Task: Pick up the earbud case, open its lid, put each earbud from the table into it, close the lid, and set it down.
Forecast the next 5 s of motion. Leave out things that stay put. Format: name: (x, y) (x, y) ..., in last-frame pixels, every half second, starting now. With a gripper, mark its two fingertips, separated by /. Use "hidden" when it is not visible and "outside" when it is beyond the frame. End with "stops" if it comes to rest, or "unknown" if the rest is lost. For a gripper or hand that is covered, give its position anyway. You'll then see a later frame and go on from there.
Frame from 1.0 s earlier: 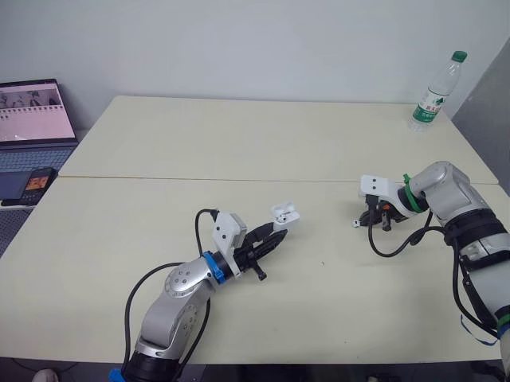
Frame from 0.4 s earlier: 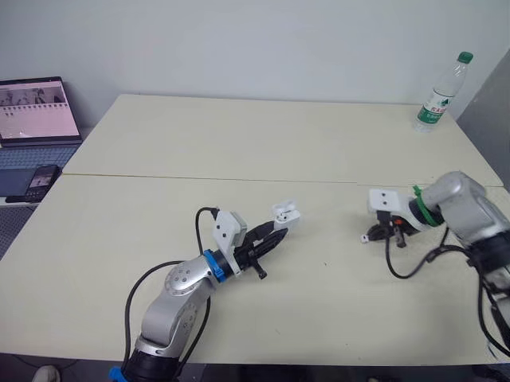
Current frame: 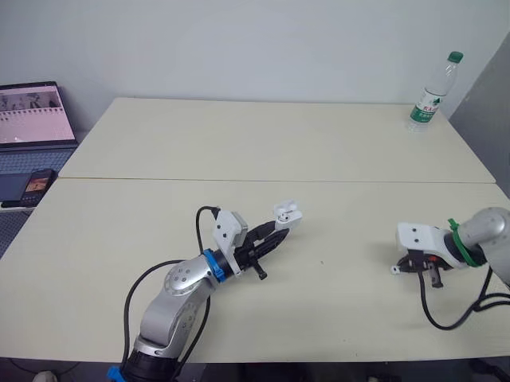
white earbud case: (288, 215) (289, 214) (289, 214) (291, 216) (291, 215) (284, 204) (284, 198) (284, 196) (284, 196) (287, 199) (294, 206)
white earbud: (396, 270) (397, 272) (397, 272) (397, 272) hidden (348, 208) (300, 170) (293, 181) (292, 184) (295, 190) (302, 200)
white earbud: (284, 216) (286, 216) (286, 216) (288, 217) (288, 216) (281, 205) (281, 199) (281, 197) (281, 196) (284, 199) (289, 206)
left gripper: (289, 229)/(280, 221) (291, 228)/(282, 220) (291, 228)/(282, 220) (292, 229)/(284, 221) (292, 228)/(284, 220) (287, 216)/(277, 209) (288, 210)/(278, 204) (288, 209)/(278, 203) (289, 208)/(278, 202) (291, 211)/(281, 205) (296, 220)/(286, 212)
right gripper: (398, 271)/(398, 265) (401, 280)/(398, 259) (397, 289)/(394, 250) (390, 279)/(389, 244) (391, 271)/(390, 263) (343, 211)/(347, 203) (294, 173)/(302, 167) (289, 183)/(298, 177) (288, 185)/(297, 178) (291, 189)/(300, 181) (300, 192)/(307, 186)

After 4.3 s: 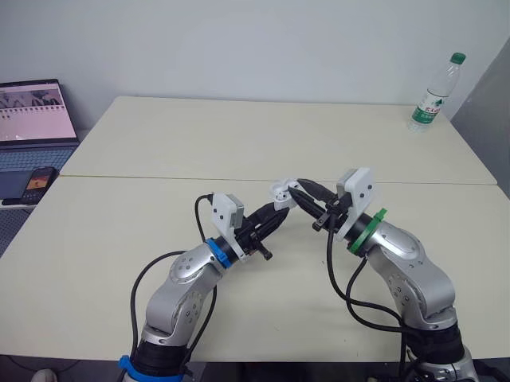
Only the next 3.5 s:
white earbud case: (284, 196) (291, 203) (298, 210) (304, 217) (306, 221) (308, 226) (310, 231) (311, 230)
white earbud: (292, 186) (299, 196) (306, 206) (313, 216) (315, 219) (316, 221) hidden hidden
white earbud: (281, 196) (287, 203) (292, 210) (298, 217) (300, 220) (301, 222) hidden hidden
left gripper: (289, 208)/(279, 202) (294, 216)/(284, 209) (299, 225)/(290, 216) (304, 233)/(295, 223) (305, 235)/(296, 225) (306, 237)/(298, 227) (308, 241)/(300, 231) (312, 236)/(306, 230)
right gripper: (288, 188)/(297, 179) (297, 191)/(304, 184) (306, 194)/(311, 189) (315, 197)/(317, 194) (318, 204)/(321, 201) (322, 210)/(325, 207) (329, 213)/(331, 210) (344, 214)/(347, 211)

